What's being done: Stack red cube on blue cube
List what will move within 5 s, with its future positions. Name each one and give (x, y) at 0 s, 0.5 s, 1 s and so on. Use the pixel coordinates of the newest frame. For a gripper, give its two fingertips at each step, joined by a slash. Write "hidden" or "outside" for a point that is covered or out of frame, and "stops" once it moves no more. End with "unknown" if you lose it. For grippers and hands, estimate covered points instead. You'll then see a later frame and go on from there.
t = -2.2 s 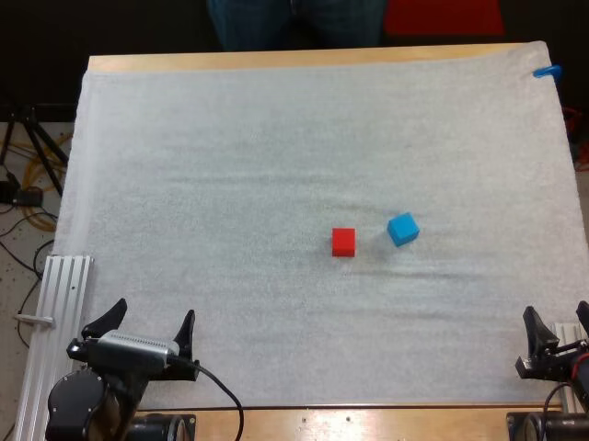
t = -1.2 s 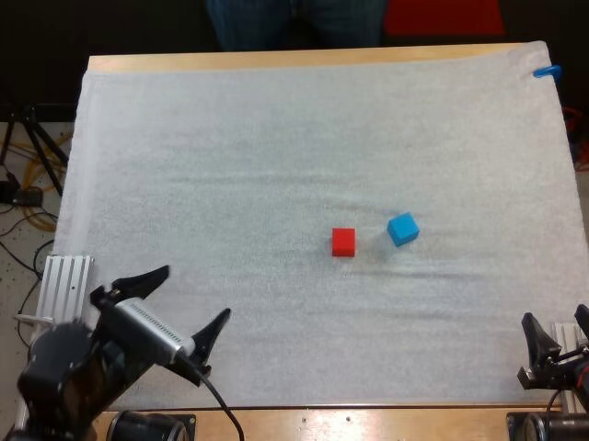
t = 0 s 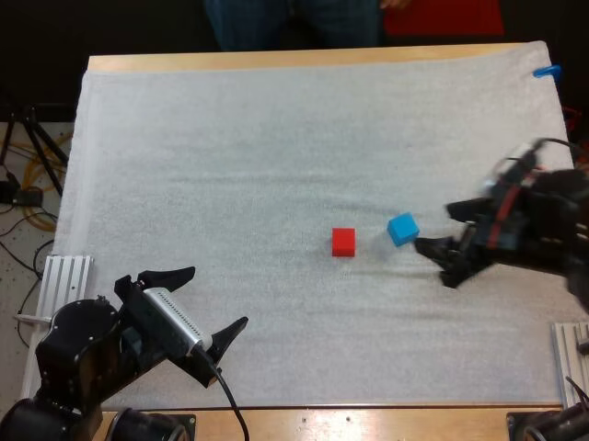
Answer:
red cube: (343, 243) (343, 243) (343, 243) (342, 243) (339, 243) (338, 235) (364, 211) (403, 200) (405, 206) (403, 209) hidden
robot's right gripper: (455, 240)/(433, 209) (402, 235)/(370, 213) (368, 246)/(332, 234) (356, 235)/(320, 222) (360, 250)/(329, 240) (354, 238)/(331, 230) (387, 214)/(365, 201) (425, 208)/(404, 192) (424, 221)/(404, 204) (422, 222)/(404, 205) (424, 227)/(405, 209)

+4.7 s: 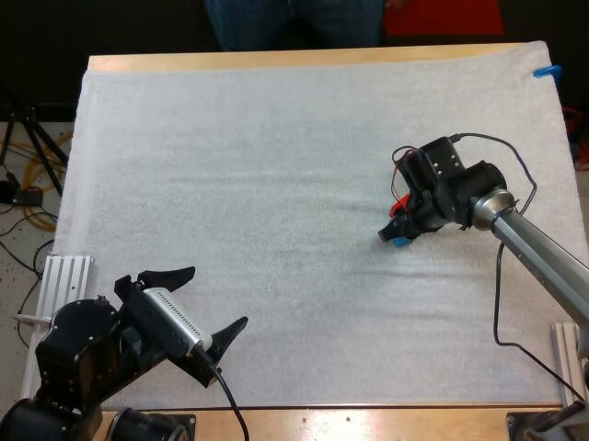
red cube: (404, 210) hidden hidden hidden (410, 221) stops
robot's left gripper: (212, 321)/(215, 271) (212, 321)/(215, 271) (212, 321)/(215, 271) (216, 297)/(219, 245) (155, 243)/(139, 189) (150, 271)/(130, 220) (137, 345)/(109, 319) (152, 380)/(130, 344) (165, 336)/(146, 299) (173, 342)/(157, 301) (173, 342)/(157, 301)
robot's right gripper: (423, 224)/(404, 206) (426, 231)/(402, 207) (429, 222)/(404, 196) (459, 192)/(439, 161) (556, 172)/(547, 132) outside outside (586, 323)/outside (557, 317)/(560, 292) (552, 319)/(554, 293) (552, 319)/(555, 293)

